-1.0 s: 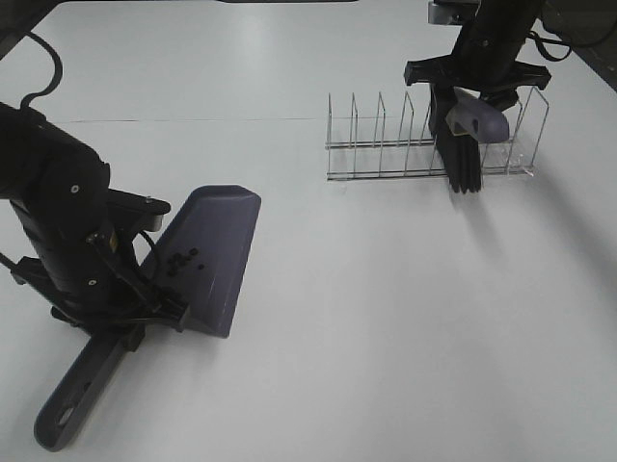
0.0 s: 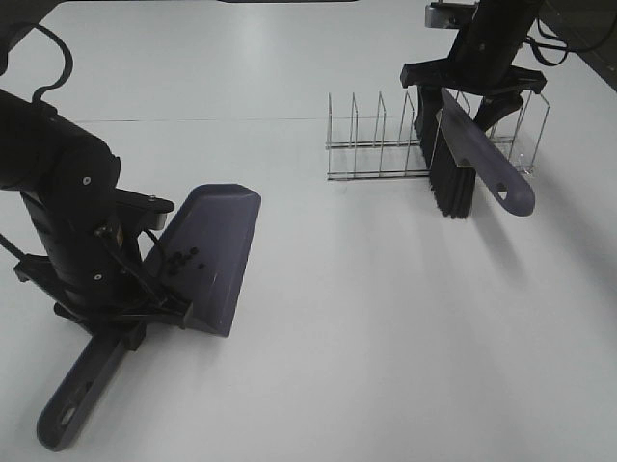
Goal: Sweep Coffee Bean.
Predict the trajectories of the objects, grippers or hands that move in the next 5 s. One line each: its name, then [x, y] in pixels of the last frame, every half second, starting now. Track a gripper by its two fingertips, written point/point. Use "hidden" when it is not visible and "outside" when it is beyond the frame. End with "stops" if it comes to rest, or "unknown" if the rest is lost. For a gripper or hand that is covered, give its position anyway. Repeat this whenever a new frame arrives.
purple-gray dustpan: [168, 292] [184, 268] [191, 253] stops
dark coffee beans: [169, 281] [181, 264] [185, 254] stops
left gripper: [95, 339]/[134, 349] [118, 311]/[157, 321] [126, 296]/[173, 305] [99, 270]/[162, 278] [30, 197]/[97, 201] outside outside outside outside outside outside
right gripper: [423, 135]/[476, 132] [425, 101]/[482, 105] [424, 80]/[483, 85] [435, 61]/[498, 67] [473, 35]/[546, 45] outside outside outside outside outside outside

